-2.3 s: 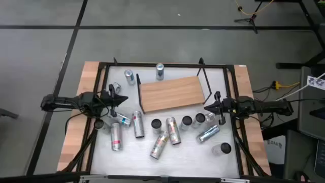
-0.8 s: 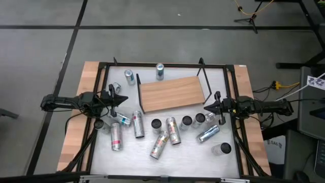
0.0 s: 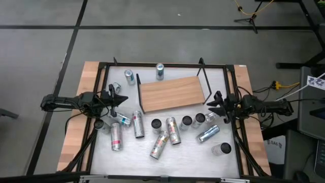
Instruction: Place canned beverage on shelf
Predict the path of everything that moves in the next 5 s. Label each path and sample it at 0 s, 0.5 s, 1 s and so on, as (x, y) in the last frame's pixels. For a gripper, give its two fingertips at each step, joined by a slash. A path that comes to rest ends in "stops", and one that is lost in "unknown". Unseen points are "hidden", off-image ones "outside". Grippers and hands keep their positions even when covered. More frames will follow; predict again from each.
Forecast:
robot's right gripper: (209, 109)/(207, 105) (215, 110)/(210, 101) (214, 105)/(209, 95) (194, 109)/(199, 102) (194, 119)/(201, 111) (196, 123)/(204, 115) (195, 120)/(204, 114) (195, 121)/(204, 115) (195, 123)/(203, 117) (196, 123)/(202, 117) (197, 120)/(203, 113)

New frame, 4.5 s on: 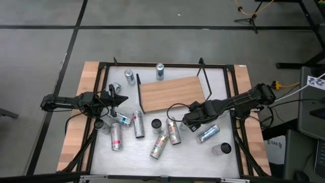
clear can with black lid: hidden (197, 116) (195, 110) (194, 94) (195, 80) (197, 76) stops
robot's right gripper: (196, 123)/(202, 117) (197, 120)/(203, 113) (196, 111)/(199, 104) (195, 92)/(198, 84) (196, 79)/(197, 71) (197, 75)/(199, 68) (195, 75)/(197, 67) (195, 76)/(197, 67) (195, 76)/(197, 66) (195, 76)/(197, 66) (198, 73)/(200, 63)

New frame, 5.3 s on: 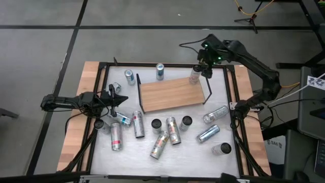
clear can with black lid: (221, 149) (221, 149) (221, 149) (221, 149) (221, 149) (221, 149) (221, 149) (221, 149) (221, 150) (219, 148) (206, 134)
robot's right gripper: (201, 70)/(205, 60) (206, 91)/(208, 80) (211, 121)/(214, 109) (219, 141)/(224, 130) (222, 155)/(230, 145) (220, 154)/(228, 144) (221, 151)/(229, 142) (220, 151)/(228, 142) (221, 154)/(228, 145) (217, 152)/(221, 144) (205, 139)/(207, 129)

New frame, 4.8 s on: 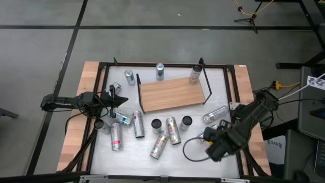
clear can with black lid: (213, 140) (196, 126) (196, 126) (197, 121) (199, 104) (199, 86) stops
robot's right gripper: (212, 145)/(215, 136) (197, 126)/(199, 117) (197, 125)/(198, 116) (201, 125)/(202, 116) (205, 105)/(206, 95) (202, 86)/(203, 77) (203, 83)/(204, 75) (201, 84)/(202, 77) stops

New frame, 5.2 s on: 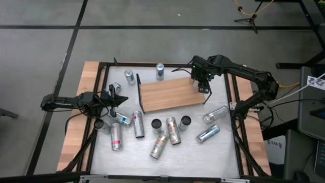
robot's left gripper: (129, 98)/(129, 98) (129, 98)/(129, 98) (124, 93)/(124, 93) (117, 79)/(118, 82) (123, 61)/(129, 68) (126, 53)/(133, 58) (148, 50)/(153, 54) (161, 55)/(166, 60) (159, 60)/(164, 65) (158, 64)/(162, 69) (157, 66)/(162, 71)
robot's right gripper: (200, 86)/(201, 77) (200, 86)/(201, 77) (203, 83)/(204, 73) (206, 83)/(208, 73) stops

